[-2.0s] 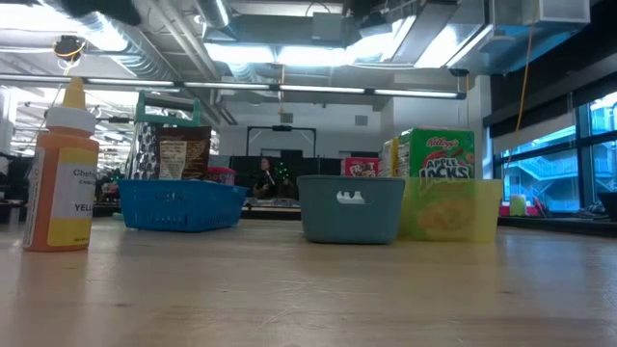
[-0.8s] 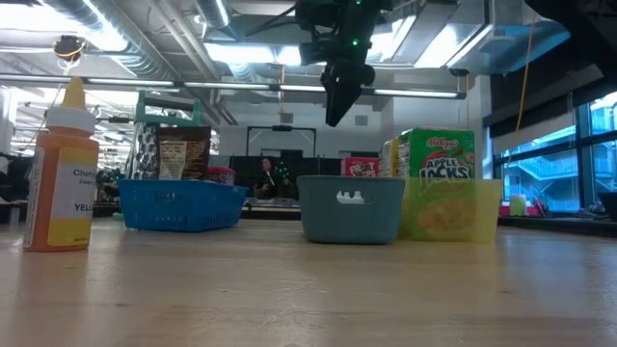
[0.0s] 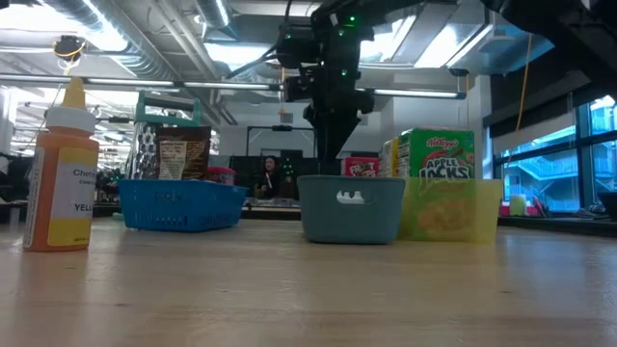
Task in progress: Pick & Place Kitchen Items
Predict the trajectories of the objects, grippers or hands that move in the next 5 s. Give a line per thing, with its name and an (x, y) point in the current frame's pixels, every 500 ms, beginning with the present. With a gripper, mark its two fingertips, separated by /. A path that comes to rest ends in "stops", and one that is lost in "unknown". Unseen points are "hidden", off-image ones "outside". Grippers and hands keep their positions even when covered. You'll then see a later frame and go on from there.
robot's right gripper: (328, 161)/(320, 160) (331, 160)/(321, 160) (331, 175)/(322, 173) (334, 179)/(324, 176) (332, 180)/(323, 177) (333, 196)/(324, 192) (338, 196)/(329, 193) (339, 199)/(330, 195) (339, 199)/(331, 196) (338, 199)/(331, 197) (343, 199)/(336, 197)

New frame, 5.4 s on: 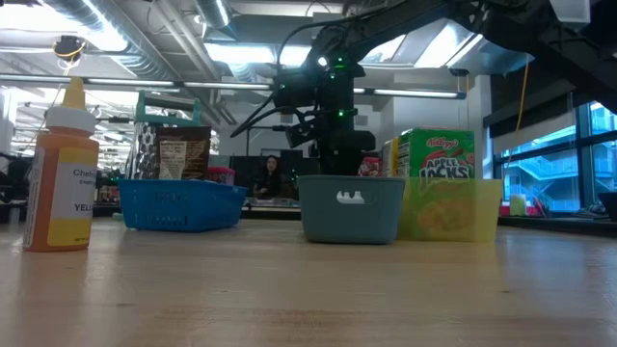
small dark gray item: hidden hidden hidden hidden hidden (311, 162) (311, 157) (311, 153) (317, 173) hidden hidden
robot's right gripper: (340, 199)/(333, 197) (342, 214)/(335, 212) (339, 214)/(333, 212) (337, 213)/(334, 212) (338, 211)/(335, 209) (326, 175)/(324, 174) (325, 125)/(321, 128) (316, 151)/(311, 153) (317, 167)/(312, 168) (318, 179)/(314, 180) (319, 186)/(314, 187)

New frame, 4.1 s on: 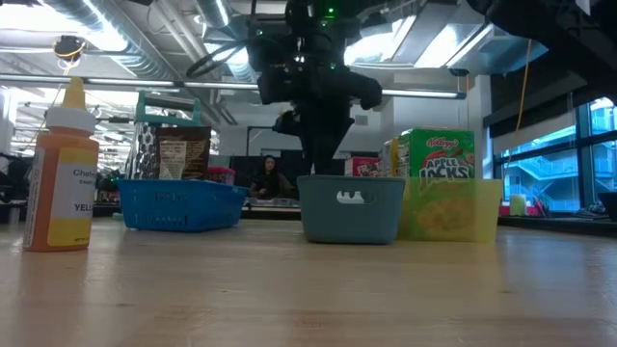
robot's right gripper: (318, 172)/(313, 173) (320, 182)/(315, 183) (319, 186)/(314, 187) (316, 186)/(311, 187) (318, 189)/(313, 190) (319, 193)/(313, 194) (320, 197)/(314, 199) stops

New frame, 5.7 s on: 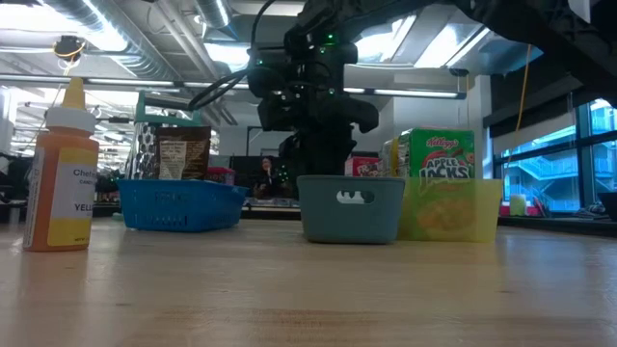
robot's left gripper: outside outside outside outside outside outside (147, 2)/outside (162, 28)/(156, 14) (192, 32)/(192, 27) (210, 36)/(213, 26) (212, 40)/(213, 25)
robot's right gripper: (322, 196)/(313, 199) (321, 196)/(313, 199) (322, 187)/(314, 190) (324, 180)/(316, 182) (331, 152)/(323, 152) (340, 75)/(334, 72) outside (393, 30)/(397, 31) (367, 23)/(371, 25) (361, 14)/(363, 19) (373, 18)/(375, 27)

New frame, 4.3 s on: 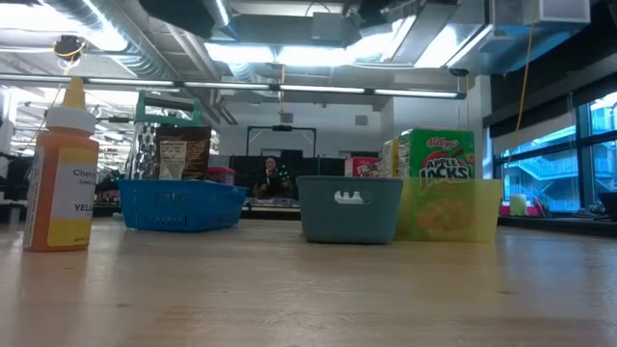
robot's left gripper: (209, 37)/(210, 29) (212, 37)/(215, 25) (214, 43)/(216, 29) (213, 44)/(214, 28) (221, 35)/(223, 20) (222, 35)/(223, 21) (217, 38)/(217, 26) (213, 43)/(213, 30) (213, 43)/(213, 31) (212, 44)/(211, 33) (210, 46)/(210, 35)
robot's right gripper: (360, 17)/(362, 20) (377, 20)/(378, 29) (370, 13)/(373, 26) (367, 21)/(364, 29) (359, 23)/(356, 26) (367, 33)/(359, 34) (363, 85)/(356, 88) (378, 140)/(365, 140) (373, 154)/(361, 152) (369, 154)/(356, 153) (373, 168)/(359, 166)

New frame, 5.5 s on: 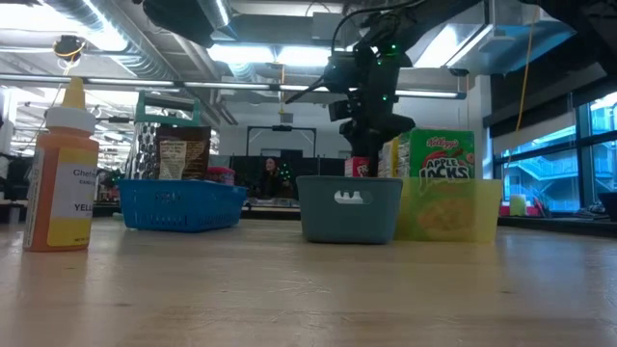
red Froot Loops cereal box: (365, 190) (366, 190) (373, 187) (378, 178) (384, 159) (394, 147) (392, 130) (395, 128) (398, 136) (401, 143) (397, 148)
green Apple Jacks cereal box: (438, 184) (438, 184) (438, 184) (438, 184) (438, 184) (438, 184) (438, 184) (438, 184) (443, 184) (448, 183) (453, 182)
yellow cereal box: (415, 186) (415, 186) (415, 186) (415, 186) (415, 186) (415, 186) (415, 186) (415, 186) (420, 185) (425, 184) (429, 183)
robot's left gripper: (211, 46)/(210, 35) (210, 46)/(210, 35) (207, 49)/(206, 39) (206, 50)/(206, 40) (203, 53)/(203, 43) (186, 56)/(184, 48) (185, 55)/(183, 46) (183, 54)/(181, 44) (181, 49)/(178, 39) stops
robot's right gripper: (370, 177)/(356, 174) (367, 176)/(360, 174) (379, 174)/(373, 170) (376, 172)/(371, 168) (376, 140)/(371, 136) (391, 136)/(385, 134) (388, 118)/(382, 116) (390, 112)/(384, 112) (391, 111)/(385, 113) (396, 124)/(389, 126) (393, 128)/(387, 132)

